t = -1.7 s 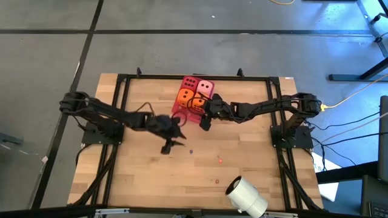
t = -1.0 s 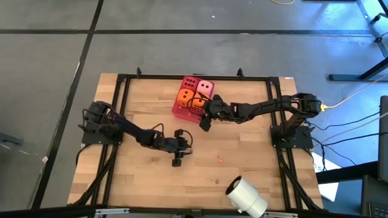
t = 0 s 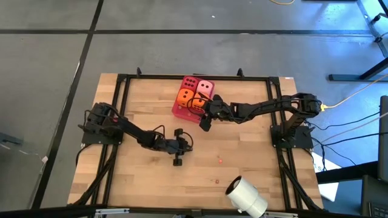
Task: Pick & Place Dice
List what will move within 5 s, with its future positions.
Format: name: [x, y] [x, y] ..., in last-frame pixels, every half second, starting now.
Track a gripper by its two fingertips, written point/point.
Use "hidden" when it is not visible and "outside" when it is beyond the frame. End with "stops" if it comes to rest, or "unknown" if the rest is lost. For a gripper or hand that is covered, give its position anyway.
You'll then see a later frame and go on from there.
robot's left gripper: [192, 150]/[192, 151] [186, 121]/[186, 123] [184, 108]/[185, 109] [191, 108]/[191, 111] [192, 108]/[193, 112] [194, 111]/[194, 114] [193, 112]/[194, 115] [194, 113]/[194, 116] [193, 110]/[194, 114] [186, 104]/[187, 107] [178, 97]/[179, 99]
robot's right gripper: [197, 114]/[201, 108] [198, 114]/[201, 108] [197, 114]/[200, 107] [196, 112]/[199, 106] [194, 111]/[197, 105] [207, 147]/[207, 139] [216, 168]/[215, 160] [220, 165]/[218, 157] [219, 161]/[219, 157] [210, 152]/[210, 149] [189, 113]/[190, 111]

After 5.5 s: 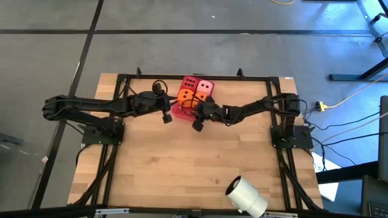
small red die: [217, 181] [217, 181] [217, 181] [217, 181] [217, 181] [217, 181] [217, 181] [217, 181] [217, 181] [217, 181] [211, 188]
pink plastic container: [193, 99] [193, 99] [193, 101] [192, 106] stops
large red die: [190, 84] [190, 84] [190, 86] [190, 90] stops
large pink die: [205, 88] [205, 88] [205, 90] [205, 95] stops
large orange die: [185, 97] [185, 97] [185, 99] [184, 104] [184, 107] stops
large orange die: [201, 102] [201, 102] [201, 103] [200, 108] [199, 111] stops
robot's left gripper: [177, 97]/[178, 99] [177, 96]/[178, 98] [179, 100]/[179, 102] [180, 105]/[181, 107] [180, 105]/[181, 106] [182, 115]/[182, 116] [185, 125]/[185, 127] stops
robot's right gripper: [191, 112]/[193, 110] [191, 112]/[193, 109] [190, 116]/[192, 113] [190, 140]/[189, 137] [197, 157]/[196, 156] [209, 170]/[204, 167] [217, 180]/[212, 177] [220, 180]/[215, 177] [220, 182]/[215, 179] [219, 182]/[214, 180] [212, 177]/[211, 176]

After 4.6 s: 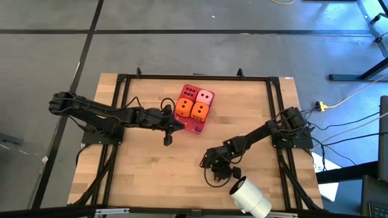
small red die: [216, 181] [210, 190] [210, 190] [210, 190] [210, 190] [210, 190] [210, 190] [207, 190] stops
robot's right gripper: [218, 181]/[215, 180] [208, 172]/[208, 172] [199, 159]/[198, 158] [203, 169]/[200, 166] [213, 184]/[206, 180] [214, 192]/[206, 189] [213, 192]/[205, 188] [209, 189]/[205, 187] [206, 188]/[202, 186] [206, 188]/[202, 186] [210, 191]/[203, 187]

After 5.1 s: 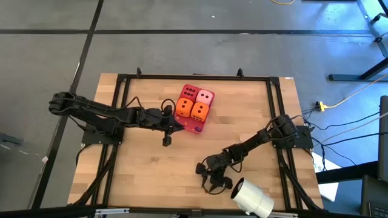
robot's left gripper: [185, 126]/[185, 127] [185, 126]/[185, 127] [184, 127]/[184, 128] [184, 127]/[184, 128] [184, 127]/[184, 128] [184, 127]/[184, 128] [184, 127]/[184, 128] [183, 126]/[183, 127] [176, 122]/[176, 123] stops
robot's right gripper: [210, 192]/[203, 188] [209, 193]/[201, 189] [207, 196]/[199, 192] [205, 193]/[200, 190] [204, 191]/[200, 188] [204, 190]/[200, 188] [203, 190]/[200, 188] [199, 182]/[197, 181] [185, 153]/[184, 151] [186, 118]/[186, 115] [189, 121]/[188, 116]

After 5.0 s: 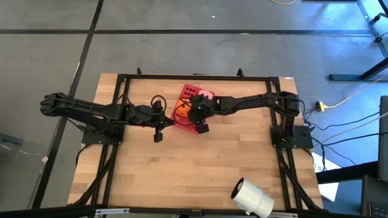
small orange die: [186, 124] [185, 124] [186, 124] [189, 122] [189, 122] [191, 119] stops
large pink die: [204, 97] [204, 97] [205, 97] [206, 94] [206, 94] [206, 91] stops
robot's right gripper: [189, 121]/[188, 116] [189, 125]/[187, 120] [190, 125]/[189, 120] [196, 124]/[194, 113] [197, 119]/[197, 109] [199, 112]/[198, 102] [201, 109]/[198, 100] [199, 114]/[196, 104] [196, 126]/[193, 119] [205, 140]/[205, 138] [226, 138]/[226, 137]

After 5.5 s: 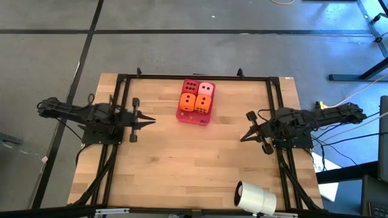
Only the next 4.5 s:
robot's left gripper: [156, 120]/[156, 121] [149, 125]/[149, 126] [151, 127]/[151, 128] stops
robot's right gripper: [241, 141]/[240, 141] [240, 141]/[240, 141] [239, 141]/[239, 140] [234, 140]/[233, 138] [233, 141]/[230, 132] [237, 143]/[233, 133] [245, 135]/[242, 125] stops

